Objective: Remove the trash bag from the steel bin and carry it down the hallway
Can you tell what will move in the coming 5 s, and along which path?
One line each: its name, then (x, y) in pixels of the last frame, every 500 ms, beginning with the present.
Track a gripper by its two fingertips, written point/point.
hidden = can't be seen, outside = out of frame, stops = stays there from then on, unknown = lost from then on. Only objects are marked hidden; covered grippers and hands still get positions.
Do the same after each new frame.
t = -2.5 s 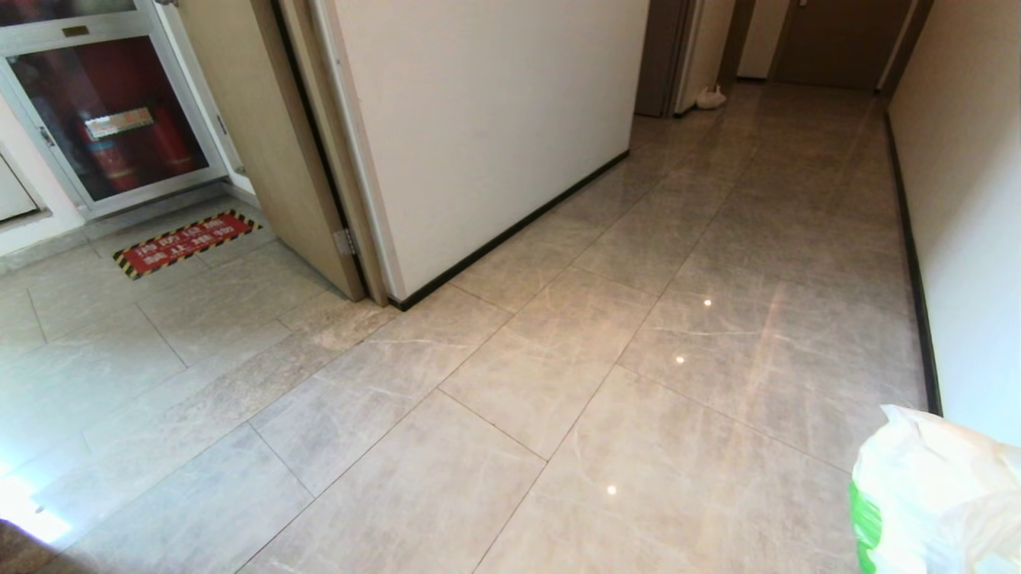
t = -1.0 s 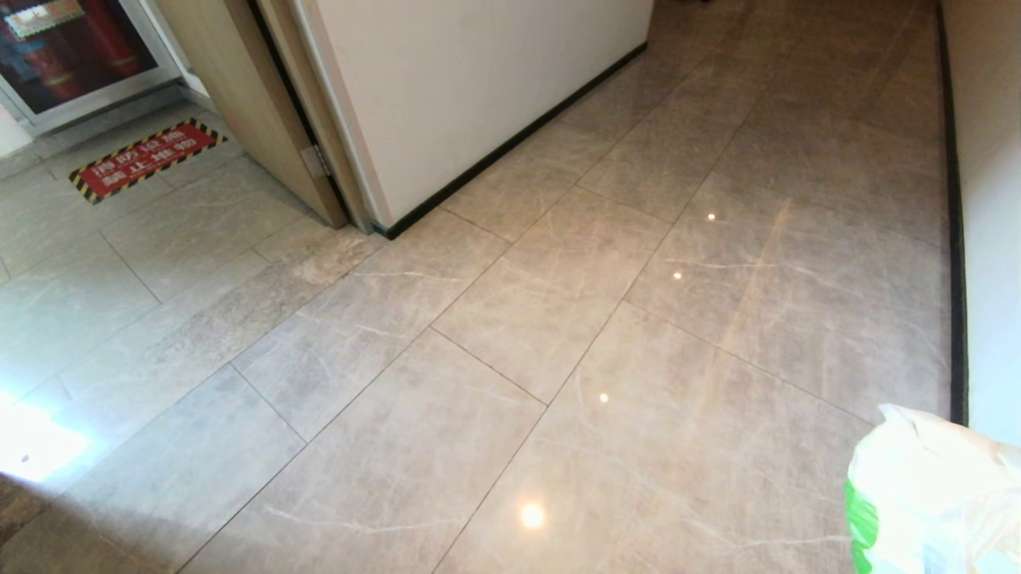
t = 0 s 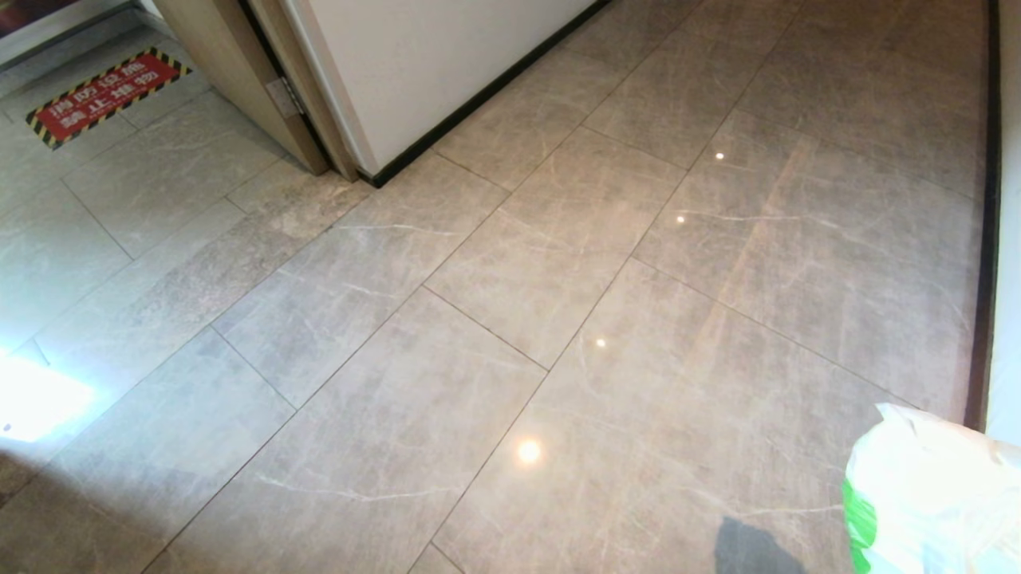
white plastic trash bag with green print: (941, 513) (965, 504) (989, 533) (939, 537) (892, 513) (864, 480) (827, 467) (791, 457) (773, 447) (784, 453) (819, 477)
robot's right gripper: outside outside outside (998, 547)/(1001, 546) (911, 491)/(914, 491) (878, 444)/(880, 444) (825, 423)/(827, 422) (800, 436)/(814, 429) (793, 449)/(835, 429) (836, 463)/(898, 437) (879, 481)/(958, 451)

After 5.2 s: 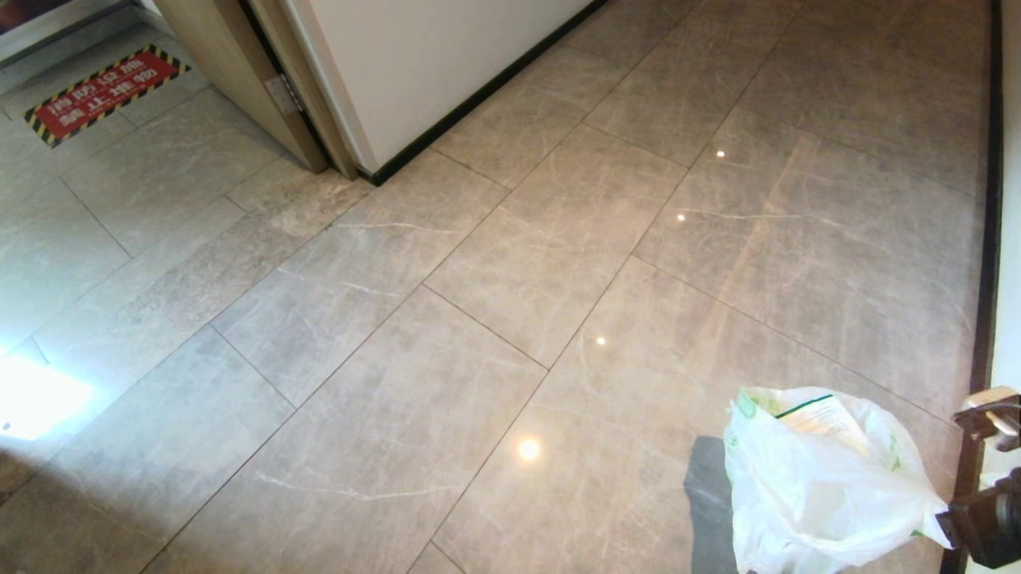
white plastic trash bag with green print: (833, 486) (806, 454) (796, 367) (757, 373) stops
robot's right gripper: (895, 501)/(981, 471) (877, 460)/(959, 434) (843, 379)/(913, 354) (804, 442)/(865, 415) (809, 441)/(871, 412) (876, 485)/(958, 450) (948, 539)/(1015, 518) outside outside outside outside

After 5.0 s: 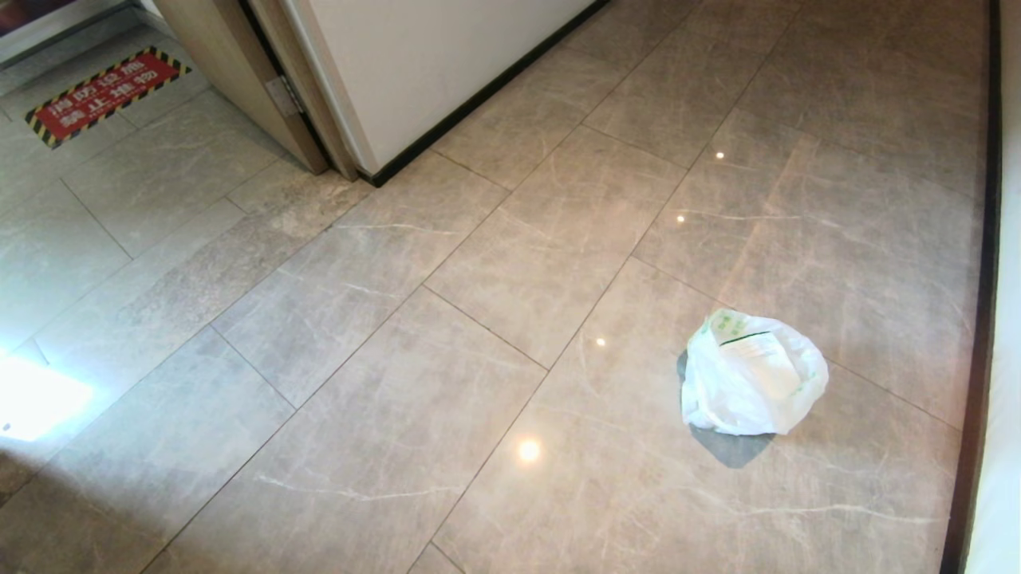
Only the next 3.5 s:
white plastic trash bag with green print: (755, 373) (745, 390) (736, 410) (730, 432) (725, 456) (722, 473) stops

